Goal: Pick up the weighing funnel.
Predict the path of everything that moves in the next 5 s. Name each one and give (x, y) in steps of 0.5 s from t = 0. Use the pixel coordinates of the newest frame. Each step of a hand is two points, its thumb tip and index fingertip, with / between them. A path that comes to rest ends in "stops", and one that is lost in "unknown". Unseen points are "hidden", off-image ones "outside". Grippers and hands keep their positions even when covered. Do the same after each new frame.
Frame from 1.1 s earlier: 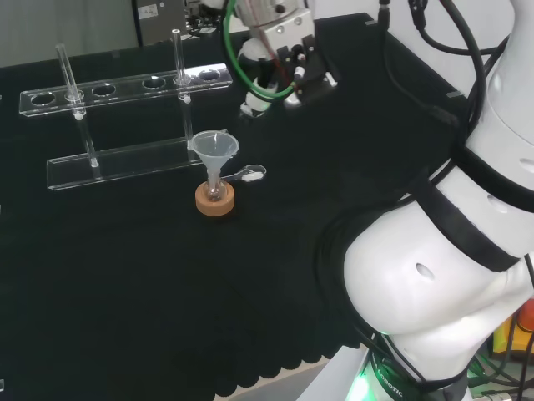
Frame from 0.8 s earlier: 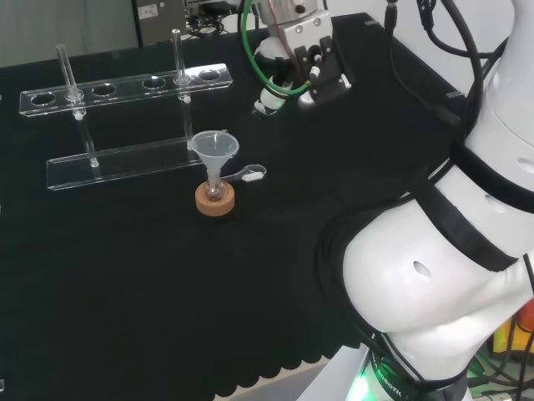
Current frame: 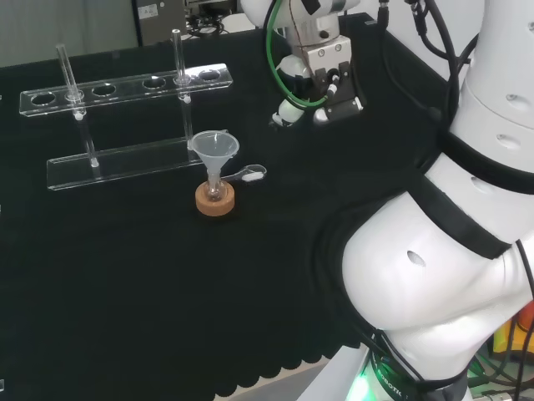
five-fingered robot hand: (276, 126)/(276, 98) (276, 143)/(276, 114) (272, 160)/(272, 128) (266, 171)/(266, 138) (263, 177)/(261, 142) (261, 180)/(256, 144) (254, 184)/(252, 151) (249, 187)/(249, 156) (249, 189)/(249, 159) stops

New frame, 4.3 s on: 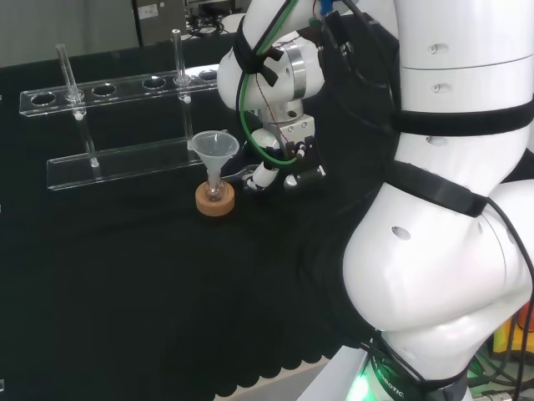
glass weighing funnel with white powder: (246, 174) (246, 174) (246, 174) (246, 174) (246, 174) (245, 174) (249, 173) (256, 168) (264, 160) (270, 159) (276, 151)
five-fingered robot hand: (249, 190)/(249, 160) (250, 191)/(251, 162) (251, 193)/(252, 164) (250, 193)/(251, 165) (249, 192)/(250, 166) (249, 189)/(250, 169) (254, 185)/(255, 168) (261, 179)/(261, 162) (270, 171)/(271, 154) (276, 169)/(277, 152) (282, 161)/(283, 144)

